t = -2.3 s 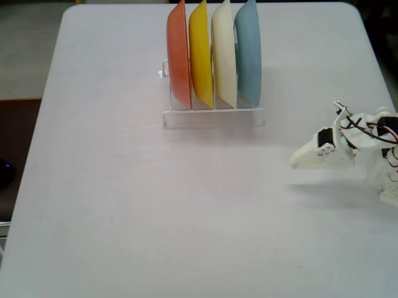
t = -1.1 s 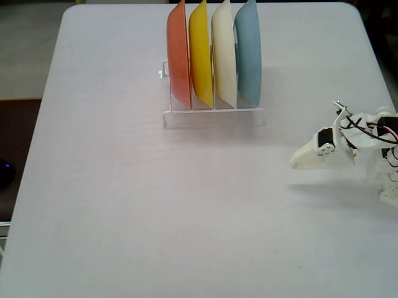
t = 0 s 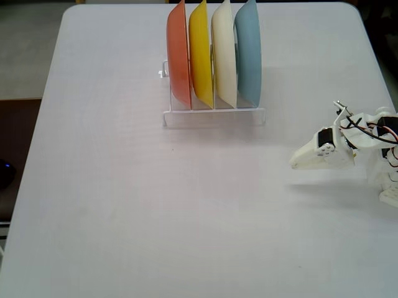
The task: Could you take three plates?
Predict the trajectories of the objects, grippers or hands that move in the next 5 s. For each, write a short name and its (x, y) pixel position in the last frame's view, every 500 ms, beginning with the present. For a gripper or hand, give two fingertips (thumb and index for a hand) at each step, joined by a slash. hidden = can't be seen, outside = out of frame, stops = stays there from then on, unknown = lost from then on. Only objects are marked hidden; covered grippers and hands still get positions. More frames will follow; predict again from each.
blue plate: (249, 53) (249, 53) (249, 53) (249, 53) (249, 53) (249, 53) (249, 53) (252, 52) (258, 47) (271, 41) (287, 68)
gripper: (290, 159)/(290, 159) (290, 159)/(290, 159) (290, 159)/(290, 159) (290, 159)/(290, 159) (288, 131)/(288, 131) (287, 55)/(287, 55) (274, 25)/(259, 17) (255, 25)/(240, 19) (259, 16)/(258, 15) outside (312, 5)/(312, 5)

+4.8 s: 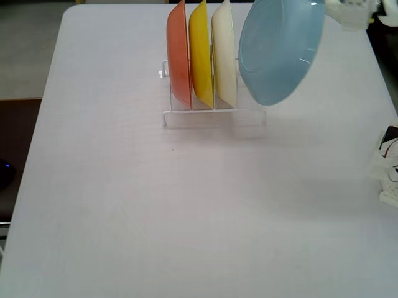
blue plate: (282, 42) (295, 106) (221, 96) (184, 94) (176, 93) (178, 86) (111, 85) (24, 90) hidden hidden hidden
cream plate: (225, 53) (225, 53) (225, 53) (225, 53) (225, 53) (225, 53) (225, 53) (225, 53) (225, 53) (233, 49) (255, 40)
human hand on the right: outside outside outside (49, 186)/(80, 210) (135, 178)/(129, 167) (160, 165)/(146, 147) (101, 133)/(89, 120) (24, 102)/(12, 93) outside outside outside
gripper: outside (314, 36)/(314, 36) (265, 29)/(265, 29) (230, 29)/(230, 29) (231, 28)/(231, 27) (233, 22)/(234, 21) (244, 27)/(262, 5) (252, 32)/(252, 31) (235, 31)/(222, 17) (233, 19)/(233, 18) outside

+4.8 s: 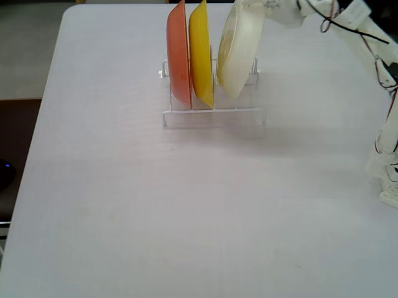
cream plate: (241, 42) (275, 37) (241, 67) (203, 86) (173, 86) (135, 112) hidden hidden hidden hidden hidden
yellow plate: (201, 53) (201, 53) (201, 53) (201, 53) (201, 53) (201, 53) (201, 53) (202, 53) (206, 53) (209, 53) (238, 41)
human hand on the left: outside outside outside (81, 89)/(87, 118) (106, 47)/(114, 77) (90, 49)/(92, 78) outside outside outside outside outside
gripper: (247, 0)/(247, 0) outside (318, 7)/(318, 6) (240, 21)/(240, 21) (220, 19)/(224, 14) (230, 20)/outside (248, 12)/(248, 10) (229, 22)/(217, 6) (206, 25)/(196, 13) (209, 20)/(209, 20) outside

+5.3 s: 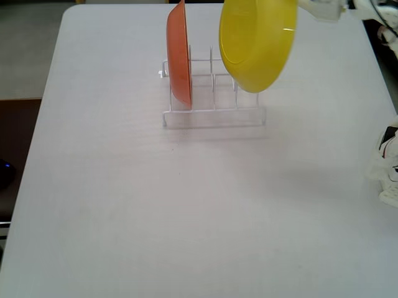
yellow plate: (259, 32) (270, 67) (215, 81) (179, 79) (174, 78) (171, 79) hidden hidden hidden hidden hidden
human hand on the left: outside outside (104, 71)/(112, 110) (102, 61)/(113, 75) (99, 53)/(112, 50) (97, 52)/(110, 50) outside outside outside outside outside
gripper: outside (316, 8)/(317, 7) (265, 19)/(266, 18) (243, 17)/(243, 16) (239, 18)/(243, 14) (244, 27)/outside (272, 58)/(274, 53) (288, 104)/(288, 104) (280, 135)/(280, 135) (284, 151)/(284, 151) (290, 157)/(289, 157)

